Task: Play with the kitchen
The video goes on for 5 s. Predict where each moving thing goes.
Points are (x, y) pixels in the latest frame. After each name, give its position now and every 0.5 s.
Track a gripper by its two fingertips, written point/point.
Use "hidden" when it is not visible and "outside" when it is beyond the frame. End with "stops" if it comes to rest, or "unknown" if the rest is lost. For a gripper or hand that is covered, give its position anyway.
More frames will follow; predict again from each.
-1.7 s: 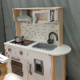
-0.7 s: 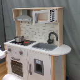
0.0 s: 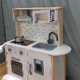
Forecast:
gripper: (1, 40)/(5, 44) outside/(3, 39) outside/(0, 35) outside outside outside/(2, 26) (2, 16)/(6, 25) (7, 14)/(11, 24) (11, 13)/(15, 23) (16, 12)/(20, 22) (19, 11)/(23, 21)

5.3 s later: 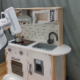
gripper: (22, 11)/(25, 21) (28, 12)/(31, 22) (34, 13)/(37, 23) (38, 14)/(40, 24) (41, 13)/(43, 23) (43, 11)/(45, 21) (44, 9)/(46, 19) (45, 14)/(45, 14) (44, 16)/(44, 16) (42, 15)/(42, 15) (40, 14)/(40, 14)

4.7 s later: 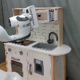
white toy microwave door: (43, 16) (43, 16) (43, 16) (43, 16) (44, 15) (44, 15) (45, 15) stops
gripper: (41, 15)/(41, 15) (39, 14)/(39, 14) (37, 14)/(37, 14) (36, 13)/(36, 13) (36, 13)/(36, 13) (36, 12)/(36, 12) (36, 12)/(36, 12) (29, 10)/(29, 10) (26, 11)/(26, 11) (24, 8)/(27, 15) (22, 9)/(26, 16)

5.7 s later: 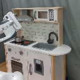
gripper: (18, 13)/(23, 20) (12, 18)/(17, 25) (10, 21)/(14, 28) (7, 25)/(11, 32) (5, 28)/(8, 35) (3, 29)/(6, 36) (2, 29)/(4, 37) (3, 29)/(4, 37) (7, 28)/(6, 36) (10, 27)/(9, 35) (12, 26)/(11, 34)

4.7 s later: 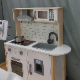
gripper: (11, 27)/(10, 34) (13, 26)/(12, 34) (14, 27)/(13, 34) (15, 28)/(13, 34) (15, 29)/(14, 35) (16, 29)/(14, 35) (17, 30)/(15, 35) (19, 31)/(17, 36) (21, 32)/(20, 37) (21, 33)/(20, 37) (20, 34)/(20, 38)

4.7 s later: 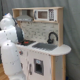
gripper: (20, 33)/(20, 37) (20, 34)/(20, 38) (20, 34)/(20, 38) (20, 34)/(20, 38) (20, 34)/(20, 38) (20, 34)/(20, 38) (20, 34)/(20, 38) (20, 34)/(20, 37) (20, 33)/(21, 37) (20, 33)/(20, 36) (20, 32)/(20, 35)

